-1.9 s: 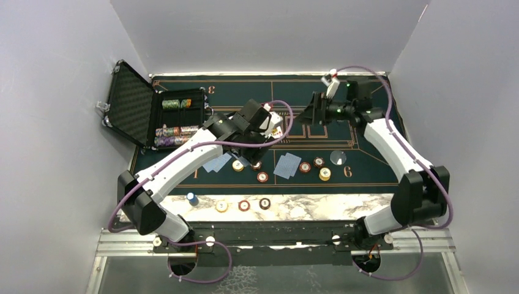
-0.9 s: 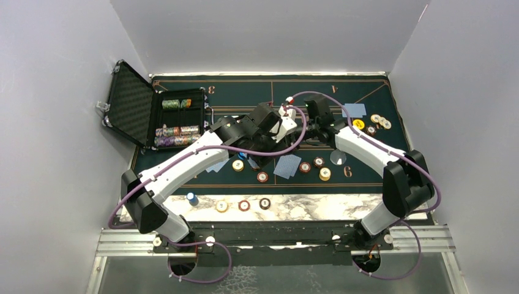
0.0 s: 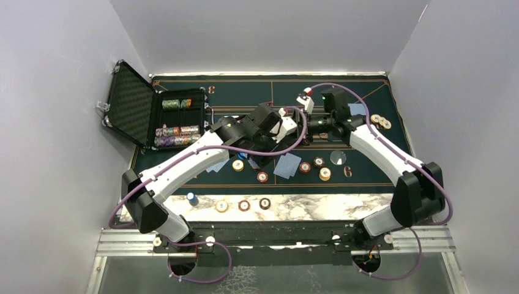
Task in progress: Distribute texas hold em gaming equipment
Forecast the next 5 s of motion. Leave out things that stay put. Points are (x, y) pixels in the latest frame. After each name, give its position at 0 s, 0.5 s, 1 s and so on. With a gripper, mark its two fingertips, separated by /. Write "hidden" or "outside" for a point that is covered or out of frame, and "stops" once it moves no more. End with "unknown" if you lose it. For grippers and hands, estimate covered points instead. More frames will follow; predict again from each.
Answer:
deck of blue-backed cards: (255, 160) (255, 160) (255, 160) (251, 163) (247, 166) (241, 166) (240, 166) (239, 166) (244, 163) (250, 160) (242, 158)
left gripper: (263, 165)/(268, 158) (263, 165)/(268, 158) (263, 165)/(268, 158) (258, 167)/(263, 160) (253, 170)/(258, 162) (247, 171)/(252, 163) (246, 171)/(251, 164) (246, 171)/(251, 164) (251, 168)/(256, 160) (257, 164)/(262, 156) (249, 161)/(254, 154)
right gripper: (288, 132)/(289, 135) (289, 134)/(290, 136) (289, 136)/(289, 138) (296, 131)/(297, 133) (303, 126)/(305, 128) (304, 130)/(306, 131) (303, 123)/(305, 124) (301, 117)/(305, 118) (298, 120)/(302, 123) (295, 124)/(298, 129) (277, 114)/(283, 119)

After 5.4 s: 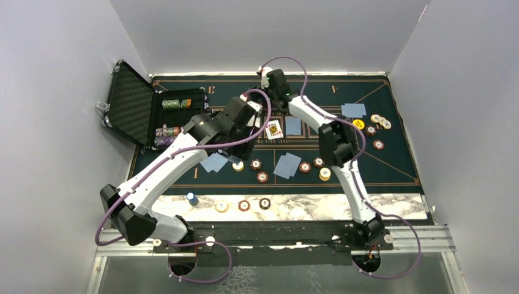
red and black triangular marker: hidden hidden hidden (285, 111) (284, 123) (276, 139) (266, 155) (264, 157) (264, 157) hidden hidden
deck of blue-backed cards: (234, 156) (231, 155) (230, 154) (230, 154) (230, 155) (230, 155) (230, 155) (239, 158) (246, 160) (251, 163) (252, 162)
left gripper: (240, 159)/(245, 152) (237, 158)/(241, 150) (236, 158)/(241, 150) (236, 158)/(241, 150) (236, 158)/(241, 151) (236, 158)/(241, 151) (236, 158)/(241, 151) (246, 162)/(251, 154) (254, 165)/(259, 157) (259, 168)/(264, 161) (260, 167)/(265, 159)
right gripper: (261, 104)/(269, 109) (262, 105)/(269, 109) (263, 105)/(268, 109) (278, 108)/(285, 111) (279, 119)/(286, 122) (271, 135)/(279, 137) (262, 153)/(270, 153) (288, 124)/(296, 126) (286, 129)/(291, 133) (273, 148)/(277, 152) (277, 145)/(279, 148)

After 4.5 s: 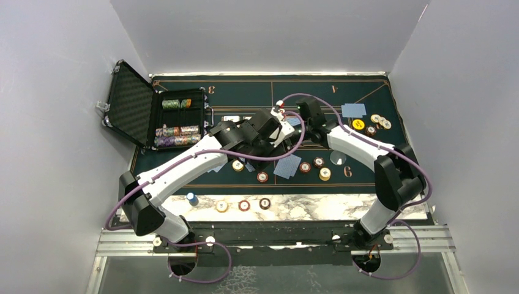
blue-backed playing card: hidden hidden hidden hidden hidden hidden hidden hidden (310, 144) (315, 136) (316, 128)
right gripper: (273, 148)/(277, 152) (277, 145)/(279, 148) (280, 141)/(282, 144) (280, 139)/(282, 142) (282, 137)/(284, 139) (284, 136)/(285, 138) (292, 137)/(294, 139) (303, 139)/(305, 141) (312, 140)/(314, 141) (316, 130)/(319, 131) (316, 124)/(319, 125)

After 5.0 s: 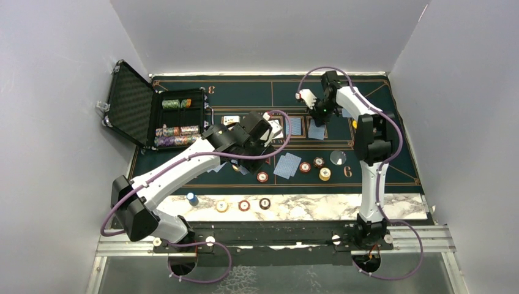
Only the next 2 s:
deck of blue-backed cards: (244, 166) (250, 170) (264, 181) (284, 197) (299, 210)
left gripper: (251, 171)/(255, 164) (257, 175)/(262, 168) (270, 186)/(273, 179) (288, 203)/(288, 195) (302, 217)/(300, 208)
right gripper: (316, 124)/(319, 125) (318, 113)/(324, 115) (330, 107)/(338, 115) (348, 105)/(360, 123) (363, 102)/(378, 130)

